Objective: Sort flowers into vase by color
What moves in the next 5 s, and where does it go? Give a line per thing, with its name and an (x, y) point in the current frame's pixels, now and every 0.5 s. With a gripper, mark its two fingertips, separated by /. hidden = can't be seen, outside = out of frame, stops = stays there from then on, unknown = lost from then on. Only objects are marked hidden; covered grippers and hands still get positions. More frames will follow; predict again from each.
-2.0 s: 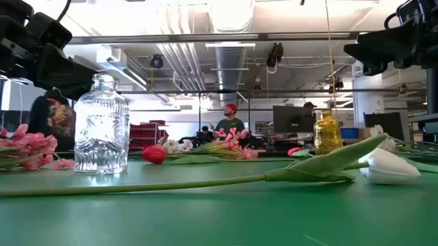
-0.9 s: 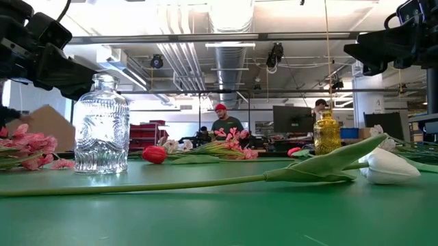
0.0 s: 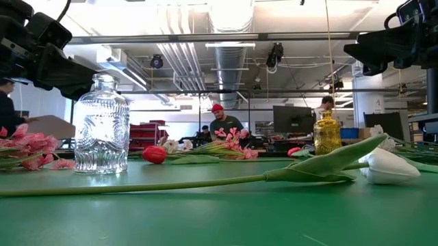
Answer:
robot's left gripper: (101, 72)/(101, 72) (101, 72)/(101, 72) (103, 5)/(103, 5) outside (139, 17)/(139, 17) (151, 65)/(151, 65) (174, 110)/(174, 110) (179, 131)/(179, 131) (179, 140)/(179, 141) (180, 150)/(180, 151) (178, 157)/(178, 158)
robot's right gripper: (357, 53)/(344, 60) (355, 44)/(343, 53) (342, 50)/(337, 61) (341, 47)/(336, 61) (332, 37)/(329, 51) (313, 55)/(316, 62) (316, 63)/(319, 70) (317, 66)/(320, 73) stops

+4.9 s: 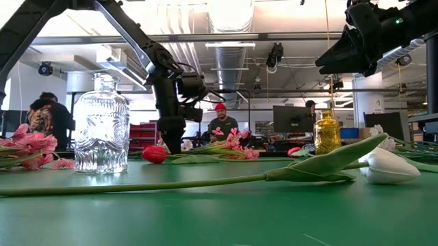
pink flower bunch: (220, 146) (222, 146) (231, 140) (223, 127) (218, 123) (218, 134) (218, 144) (218, 146) (218, 146) (220, 141) (224, 74)
robot's left gripper: (178, 158)/(178, 159) (180, 156)/(180, 156) (190, 134)/(190, 134) (203, 82)/(203, 82) (188, 104)/(188, 104) (170, 138)/(170, 138) (180, 138)/(181, 138) (178, 147)/(179, 148) (178, 158)/(178, 159) (184, 151)/(184, 151) (212, 82)/(212, 82)
robot's right gripper: (317, 66)/(320, 73) (317, 67)/(320, 74) (317, 67)/(320, 74) (317, 67)/(320, 74) (318, 69)/(321, 75) (318, 69)/(321, 76) (318, 72)/(322, 78) (318, 72)/(322, 78) (319, 75)/(323, 81) stops

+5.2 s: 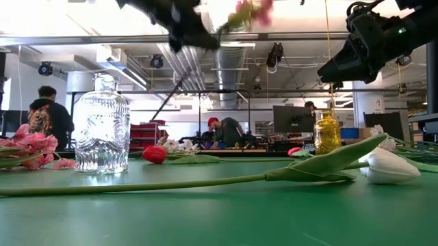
pink flower bunch: (226, 33) (156, 27) (144, 27) (119, 27) (108, 28) (115, 32) (123, 37) (131, 40) (137, 40) (140, 39) (141, 39)
robot's left gripper: (218, 42)/(218, 42) outside outside outside outside outside (146, 7)/(145, 2) (146, 16)/(146, 0) (142, 23)/(143, 3) (135, 26)/outside (121, 29)/outside

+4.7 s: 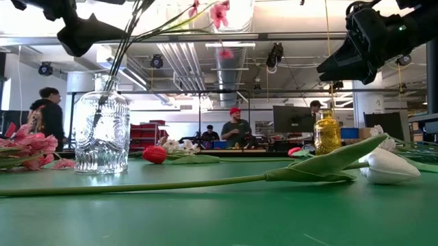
red tulip: (198, 158) (198, 158) (198, 158) (198, 158) (198, 158) (198, 158) (198, 158) (198, 158) (198, 159) (200, 132) (210, 75)
robot's left gripper: (128, 27)/outside (125, 26)/(125, 2) (121, 43)/(126, 30) (114, 44)/(120, 34) (111, 46)/(115, 38) (112, 46)/(116, 38) (112, 46)/(116, 38) (112, 47)/(116, 38) (112, 46)/(117, 37) (120, 26)/(124, 12) outside
robot's right gripper: (318, 72)/(321, 80) (319, 73)/(320, 80) (296, 57)/(298, 64) (276, 78)/(277, 80) (259, 101)/(264, 101) (240, 130)/(245, 131) (220, 151)/(225, 150) (217, 159)/(220, 158) (219, 167)/(220, 167) (214, 137)/(214, 137) (218, 72)/(218, 72)

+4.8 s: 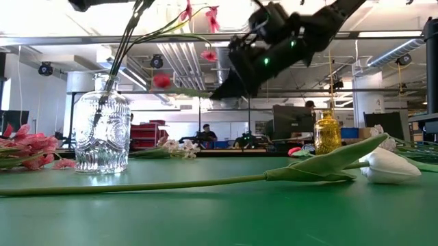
red tulip: (197, 93) (229, 49) (253, 14) (244, 16) (242, 14) (242, 14) (224, 10) (175, 6) (125, 3) (117, 15) (108, 28)
robot's right gripper: (213, 97)/(213, 97) (222, 28)/(222, 28) outside outside outside outside outside outside outside outside/(231, 1) outside/(231, 2)

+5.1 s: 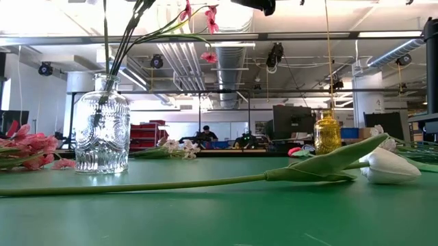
red tulip: (106, 31) (104, 34) (101, 38) (99, 41) (97, 44) stops
robot's right gripper: outside/(231, 2) outside/(232, 3) outside/(232, 4) outside/(241, 2) outside/(255, 14) (274, 17)/(271, 29) (295, 34)/(292, 47) (317, 48)/(317, 65) (372, 95)/(380, 103) (409, 106)/(423, 111) (410, 148)/(429, 144)

